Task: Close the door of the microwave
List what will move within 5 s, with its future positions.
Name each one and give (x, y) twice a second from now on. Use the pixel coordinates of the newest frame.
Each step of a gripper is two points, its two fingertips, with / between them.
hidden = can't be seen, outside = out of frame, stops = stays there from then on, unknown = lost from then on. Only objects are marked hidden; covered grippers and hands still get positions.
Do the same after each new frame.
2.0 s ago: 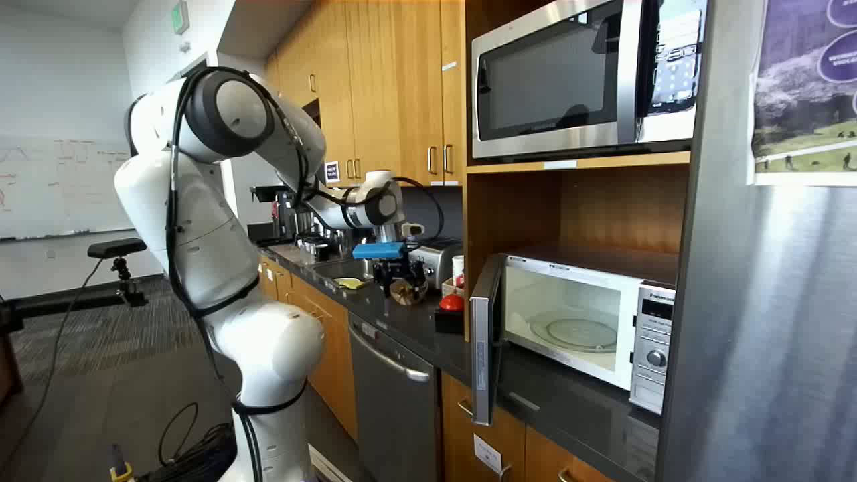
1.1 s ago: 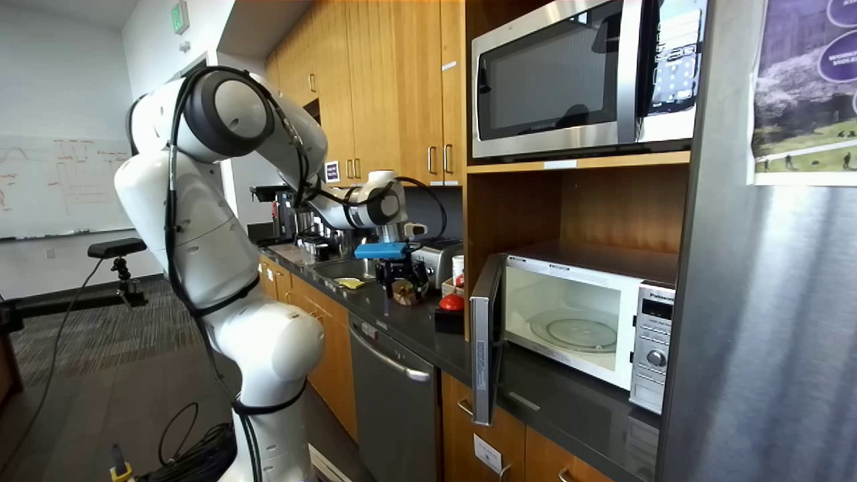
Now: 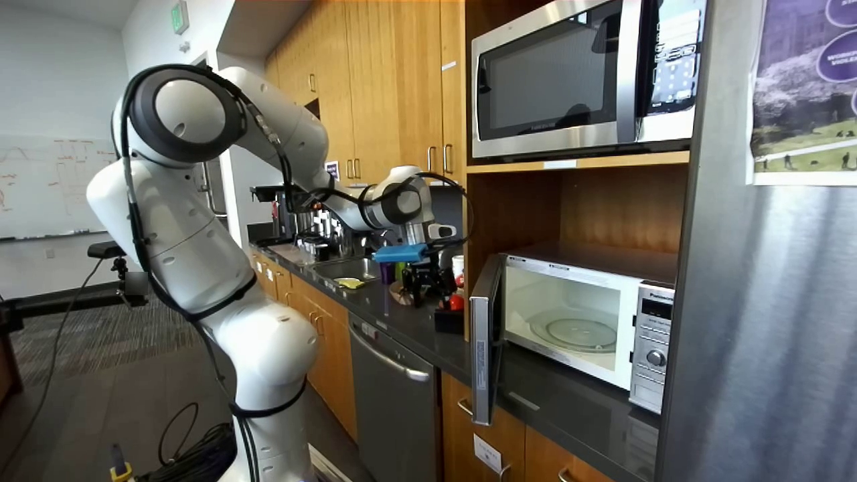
silver microwave door: (487, 331) (487, 331) (487, 331) (491, 331) (508, 332) (531, 332) (544, 329) (546, 328) stops
gripper: (448, 310)/(421, 308) (458, 315)/(432, 311) (463, 318)/(438, 313) (471, 313)/(446, 309) (497, 300)/(471, 300) (525, 286)/(499, 289) (529, 291)/(505, 293) (527, 303)/(506, 303) (532, 327)/(513, 320) (544, 335)/(529, 325) (558, 323)/(545, 314)

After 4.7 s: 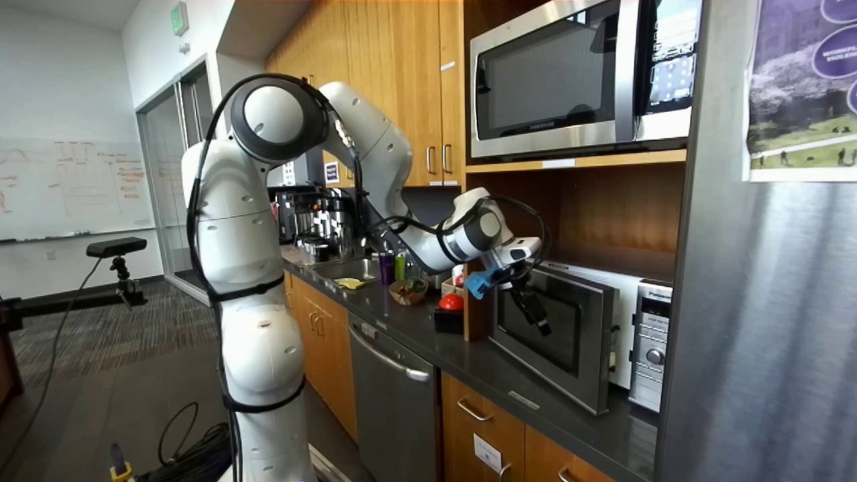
gripper: (549, 333)/(535, 323) (563, 316)/(551, 307) (562, 315)/(550, 307) (566, 323)/(554, 316) (568, 343)/(556, 334) (563, 356)/(545, 344) (568, 349)/(548, 336) (580, 331)/(559, 319) stops

